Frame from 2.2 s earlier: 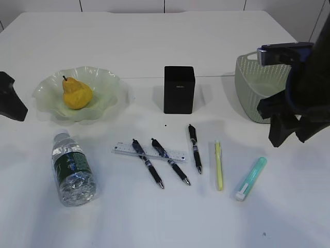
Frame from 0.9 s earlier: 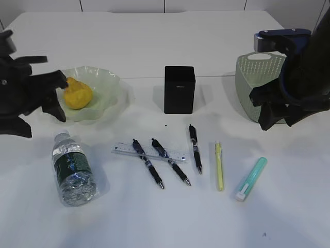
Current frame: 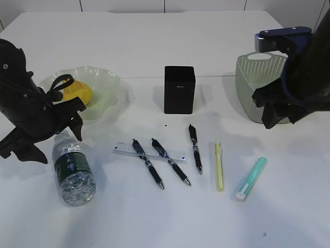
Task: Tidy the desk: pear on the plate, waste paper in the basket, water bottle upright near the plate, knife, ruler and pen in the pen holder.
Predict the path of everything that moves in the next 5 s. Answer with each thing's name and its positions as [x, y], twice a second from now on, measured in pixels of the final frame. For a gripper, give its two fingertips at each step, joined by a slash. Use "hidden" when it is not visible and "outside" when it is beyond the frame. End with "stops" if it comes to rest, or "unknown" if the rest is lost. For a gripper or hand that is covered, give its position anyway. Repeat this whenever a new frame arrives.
clear water bottle with green label: [73, 169] [73, 169] [73, 169] [73, 169] [73, 169] [73, 169] [59, 171] [40, 155] [22, 136] [24, 140] [27, 139]
robot's left gripper: [49, 157]/[77, 138] [49, 152]/[79, 134] [49, 160]/[81, 144] [55, 162]/[85, 147] [57, 166]/[86, 152] [61, 163]/[82, 153] [50, 161]/[71, 154] [38, 146]/[60, 143] [23, 118]/[46, 120] [5, 123]/[28, 126] [27, 118]/[47, 123]
robot's right gripper: [268, 124]/[289, 119] [266, 122]/[288, 117] [266, 122]/[288, 117] [267, 122]/[288, 116] [268, 121]/[289, 116] [268, 121]/[289, 116] [269, 123]/[290, 117] [271, 125]/[292, 120] [272, 127]/[293, 122] [273, 131]/[295, 126] [277, 136]/[299, 131]

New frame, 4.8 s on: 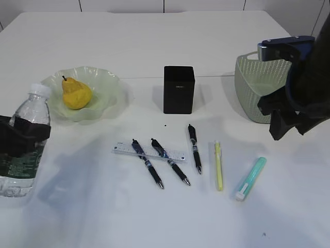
clear water bottle with green label: [26, 143] [28, 129] [31, 115] [54, 108] [55, 114] [67, 120] [75, 119] [79, 119] [79, 119] [79, 119] [72, 126]
robot's left gripper: [23, 125]/[44, 129] [25, 105]/[44, 109] [30, 100]/[48, 103] [55, 94]/[71, 99] [55, 100]/[71, 105] [68, 105]/[82, 110] [77, 108]/[91, 112] [81, 109]/[95, 115] [81, 109]/[96, 115] [80, 108]/[96, 115] [77, 118]/[95, 126]
robot's right gripper: [276, 135]/[298, 130] [280, 140]/[303, 135] [284, 140]/[306, 134] [285, 139]/[308, 133] [287, 139]/[309, 132] [287, 139]/[310, 132] [288, 138]/[310, 131] [287, 137]/[309, 130] stops

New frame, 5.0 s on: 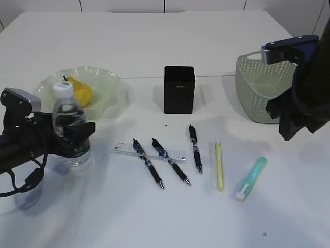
robot's left gripper: [76, 118]/[95, 127] [71, 98]/[91, 107] [57, 67]/[80, 78] [23, 46]/[49, 51] outside outside outside outside outside outside outside
robot's right gripper: [286, 135]/[308, 128] [287, 135]/[308, 128] [287, 135]/[308, 128] [296, 132]/[317, 124] [296, 132]/[317, 124] [296, 132]/[318, 124] [292, 134]/[314, 126] [265, 134]/[284, 124] [254, 132]/[273, 122] [242, 136]/[263, 131] [219, 132]/[239, 130]

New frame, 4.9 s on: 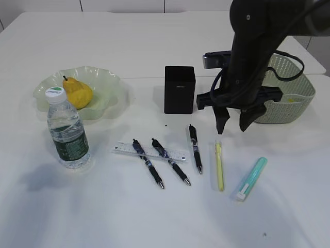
yellow pen: [219, 165] [219, 165] [219, 165] [219, 165] [219, 165] [221, 166] [222, 165] [219, 130] [200, 78] [187, 50] [183, 63]
robot's right gripper: [221, 129]/[241, 127] [215, 143]/[234, 141] [210, 146]/[228, 144] [207, 145]/[225, 144] [207, 150]/[225, 149] [213, 150]/[219, 150] [215, 150]/[220, 149] [213, 115]/[218, 115] [192, 52]/[197, 52] [179, 17]/[183, 17] [170, 35]/[174, 34]

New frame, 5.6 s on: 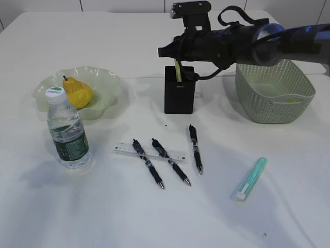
yellow pen: [179, 79] [176, 81] [173, 82] stops
robot's right gripper: [173, 48]/[177, 48] [171, 57]/[183, 54] [183, 26]/[198, 23] [224, 11]/[244, 7] [250, 30]/[272, 24] [261, 89]/[281, 81] [279, 146]/[295, 134] [273, 143]/[289, 131] [265, 137]/[280, 125] [272, 132]/[287, 120] [269, 134]/[271, 117]

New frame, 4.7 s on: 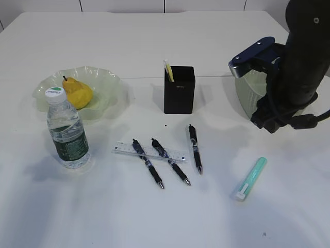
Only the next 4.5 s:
robot's right gripper: [269, 128]/[283, 116] [264, 146]/[255, 130] [258, 163]/[242, 150] [261, 168]/[244, 155] [263, 189]/[245, 176] [253, 182]/[237, 169] [254, 185]/[237, 173] [263, 194]/[248, 183] [256, 188]/[241, 176] [255, 188]/[241, 177]

